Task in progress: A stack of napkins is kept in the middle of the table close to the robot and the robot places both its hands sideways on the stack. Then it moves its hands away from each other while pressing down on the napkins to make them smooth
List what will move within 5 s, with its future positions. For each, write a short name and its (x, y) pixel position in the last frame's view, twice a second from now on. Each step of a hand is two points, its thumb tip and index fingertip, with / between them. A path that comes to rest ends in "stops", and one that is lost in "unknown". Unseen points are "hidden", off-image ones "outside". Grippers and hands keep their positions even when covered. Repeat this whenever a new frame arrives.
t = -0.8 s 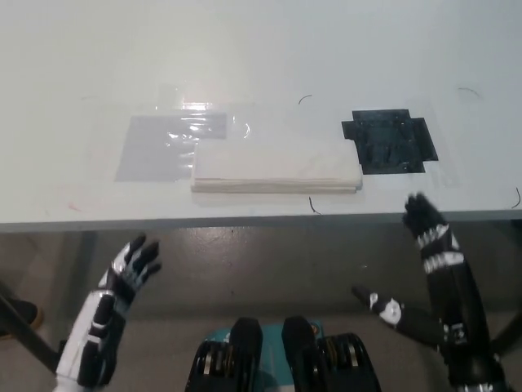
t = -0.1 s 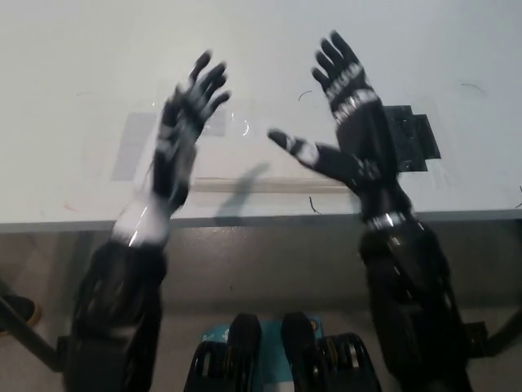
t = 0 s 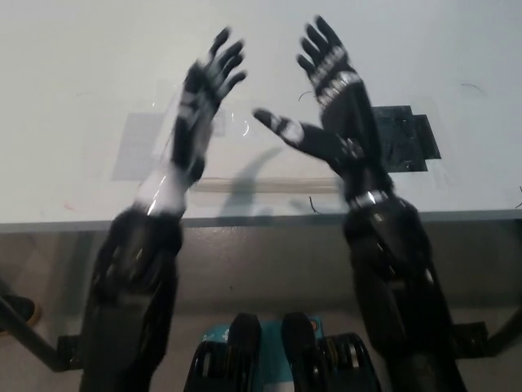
left robot hand: (196, 66)/(228, 29) (254, 5)/(269, 3) (249, 18)/(259, 26) (234, 32)/(250, 46) (221, 49)/(245, 67) (219, 67)/(245, 83) (209, 82)/(236, 93) (153, 90)/(184, 94) (71, 92)/(109, 90) (44, 149)/(84, 131) (53, 256)/(91, 216)
right robot hand: (255, 113)/(319, 18) (245, 75)/(300, 10) (244, 86)/(294, 34) (247, 75)/(296, 43) (260, 71)/(302, 60) (268, 94)/(303, 86) (282, 111)/(315, 99) (325, 113)/(360, 96) (382, 125)/(418, 92) (414, 162)/(467, 108) (407, 252)/(474, 173)

